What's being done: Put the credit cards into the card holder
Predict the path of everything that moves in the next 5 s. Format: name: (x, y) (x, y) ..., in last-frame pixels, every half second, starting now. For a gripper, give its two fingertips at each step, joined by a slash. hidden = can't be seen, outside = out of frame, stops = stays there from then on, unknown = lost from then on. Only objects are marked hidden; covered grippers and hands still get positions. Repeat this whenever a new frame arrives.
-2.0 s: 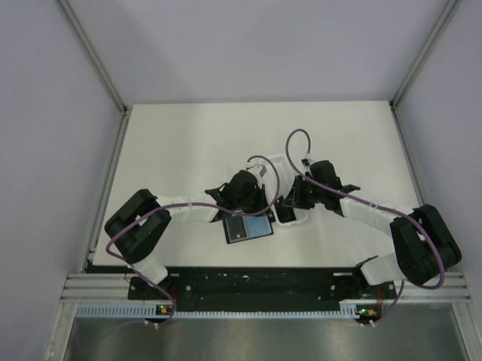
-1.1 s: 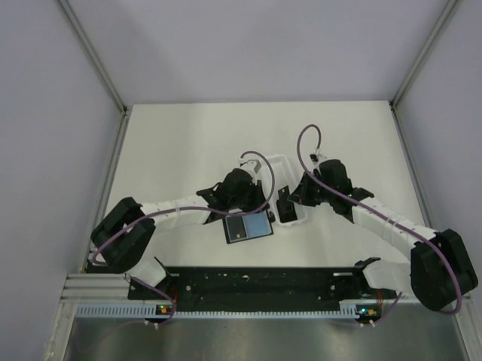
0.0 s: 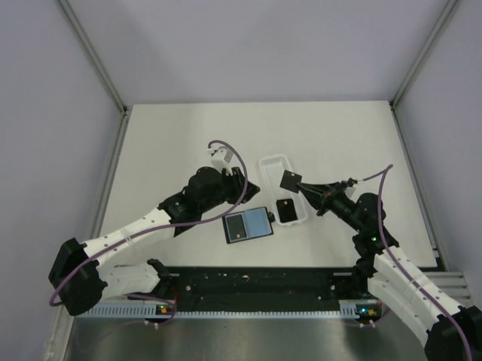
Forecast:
black credit card: (291, 181) (291, 179) (287, 179) (279, 190) (281, 208) (290, 209) (282, 205) (267, 214) (264, 216) (264, 216) (259, 219)
robot's left gripper: (254, 188)/(259, 188) (252, 187)/(257, 187) (247, 183)/(252, 183) (233, 206)/(237, 207) (243, 214)/(245, 214) (258, 218)/(258, 218) (255, 224)/(255, 224) (250, 225)/(250, 225) stops
robot's right gripper: (298, 183)/(298, 183) (297, 181)/(297, 181) (293, 182)/(293, 182) (282, 191)/(282, 191) (285, 210)/(286, 210) (294, 206)/(294, 206) (288, 201)/(288, 201) (268, 212)/(268, 212) (263, 212)/(263, 212) (267, 213)/(267, 213) (262, 215)/(262, 215)

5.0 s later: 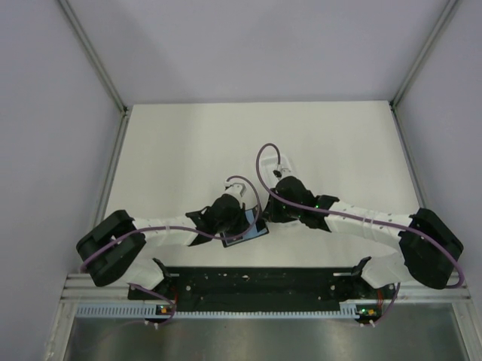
black credit card: (259, 219) (261, 220) (261, 224) (259, 224) (249, 227) (240, 229) (241, 221) (248, 214) (252, 217) (255, 218) (251, 215)
robot's left gripper: (249, 225)/(249, 225) (249, 225)/(249, 225) (249, 225)/(249, 225) (246, 226)/(246, 226) (241, 214)/(241, 214) (223, 215)/(223, 215) (220, 226)/(220, 226) (212, 233)/(212, 233) (218, 223)/(218, 223) stops
robot's right gripper: (262, 215)/(262, 215) (264, 218)/(264, 218) (264, 222)/(264, 222) (260, 225)/(260, 225) (255, 225)/(255, 225) (242, 230)/(242, 230) (245, 216)/(245, 216) (251, 212)/(251, 212) (257, 215)/(257, 215) stops

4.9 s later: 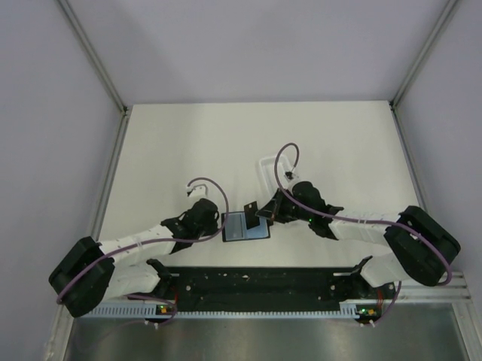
black credit card: (252, 215) (251, 217) (250, 219) (249, 221) (248, 223) (248, 224) (245, 225) (239, 226) stops
robot's right gripper: (257, 213)/(257, 213) (256, 214)/(256, 214) (254, 218)/(254, 218) (254, 219)/(254, 219) (254, 222)/(255, 222) (255, 223)/(255, 223) (251, 224)/(252, 224) (245, 224)/(245, 224) (240, 224)/(246, 226) (249, 216)/(249, 216) (250, 225)/(250, 225)

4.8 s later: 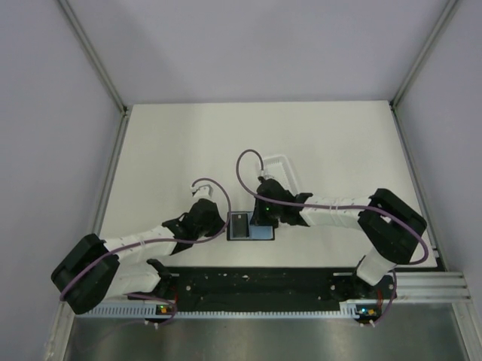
robot's right gripper: (250, 223)/(251, 223) (249, 225)/(249, 225) (246, 228)/(246, 228) (250, 220)/(250, 220) (264, 220)/(278, 218) (266, 220)/(279, 218) (261, 219)/(272, 217) (270, 221)/(283, 219) (276, 221)/(277, 221) (270, 211)/(270, 211) (251, 218)/(251, 218)

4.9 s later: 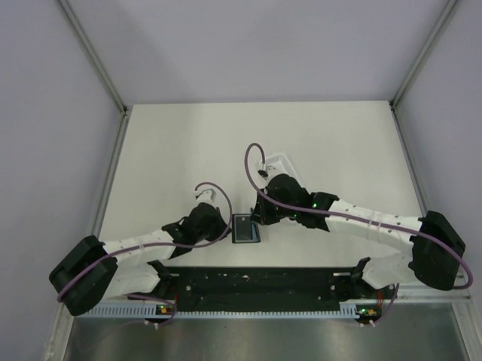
robot's left gripper: (229, 230)/(229, 230) (232, 232)/(232, 232) (233, 234)/(233, 234) (226, 237)/(226, 237) (219, 238)/(219, 238) (217, 238)/(217, 238) (215, 236)/(215, 236) (218, 234)/(218, 234) (220, 232)/(220, 232) (226, 228)/(226, 228) (232, 227)/(232, 227)
robot's right gripper: (251, 218)/(251, 218) (245, 222)/(246, 222) (245, 223)/(245, 223) (242, 226)/(242, 226) (239, 232)/(239, 232) (236, 234)/(241, 233) (236, 226)/(244, 224) (259, 223)/(269, 221) (273, 228)/(274, 228) (276, 227)/(276, 227) (272, 229)/(272, 229)

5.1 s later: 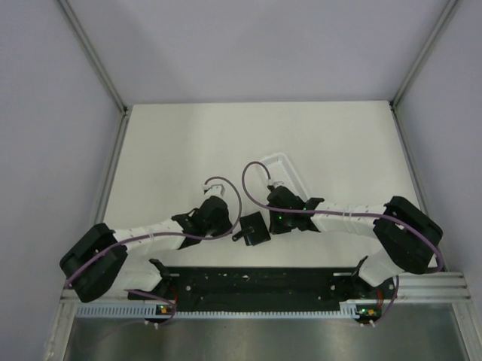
black card holder with blue sleeves: (255, 229) (253, 229) (252, 228) (252, 227) (252, 226) (252, 226) (252, 226) (253, 226) (255, 226) (256, 220) (260, 215)
robot's left gripper: (232, 227)/(232, 227) (241, 221)/(241, 221) (244, 232)/(244, 232) (239, 233)/(239, 233) (239, 232)/(239, 232) (246, 221)/(246, 221) (241, 222)/(241, 222) (241, 222)/(241, 222) (242, 224)/(242, 224) (243, 224)/(243, 224) (229, 209)/(229, 209)
robot's right gripper: (271, 229)/(271, 229) (268, 230)/(269, 230) (266, 230)/(269, 229) (267, 230)/(274, 229) (265, 224)/(274, 224) (263, 223)/(272, 223) (264, 224)/(273, 225) (263, 224)/(272, 225) (259, 227)/(270, 228) (260, 228)/(261, 228) (263, 209)/(263, 209)

